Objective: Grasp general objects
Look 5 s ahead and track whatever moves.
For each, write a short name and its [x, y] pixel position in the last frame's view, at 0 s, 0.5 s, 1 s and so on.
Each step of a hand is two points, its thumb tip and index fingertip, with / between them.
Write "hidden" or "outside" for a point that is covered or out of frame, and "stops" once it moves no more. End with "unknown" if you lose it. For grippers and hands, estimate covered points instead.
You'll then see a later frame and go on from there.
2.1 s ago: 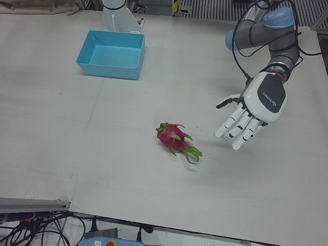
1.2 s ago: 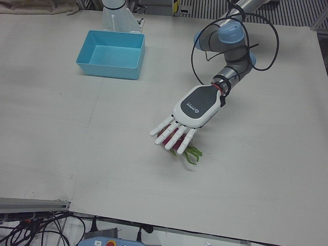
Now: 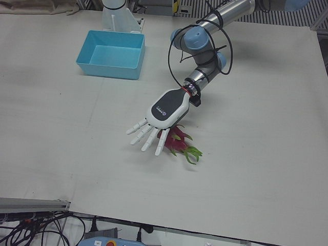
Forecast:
pink dragon fruit: [176, 141] [176, 141] [176, 141] [176, 141] [178, 141] [180, 140] [180, 139] [165, 126] [150, 114] [130, 98] [117, 80]
white five-fingered robot hand: [160, 112]/[127, 133] [161, 115]/[128, 137] [164, 118]/[131, 141] [170, 122]/[137, 145] [171, 125]/[146, 145] [171, 127]/[155, 144] [169, 128]/[161, 143] [155, 116]/[145, 132] [140, 103]/[130, 120] [121, 83]/[110, 101] [110, 64]/[97, 81]

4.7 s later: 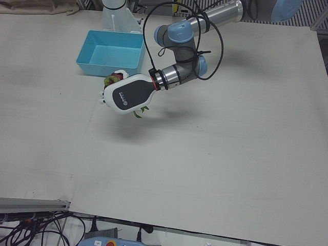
pink dragon fruit: [123, 92] [114, 74] [105, 56] [89, 40] [91, 40] [99, 44] [107, 49] [110, 51] stops
white five-fingered robot hand: [114, 75]/[102, 94] [108, 58]/[94, 74] [101, 40]/[86, 54] [86, 24]/[69, 36] [90, 21]/[67, 34] [102, 21]/[71, 37] [113, 22]/[74, 41] [112, 43]/[70, 63] [126, 76]/[87, 106] [158, 110]/[129, 152] [213, 133]/[210, 192]

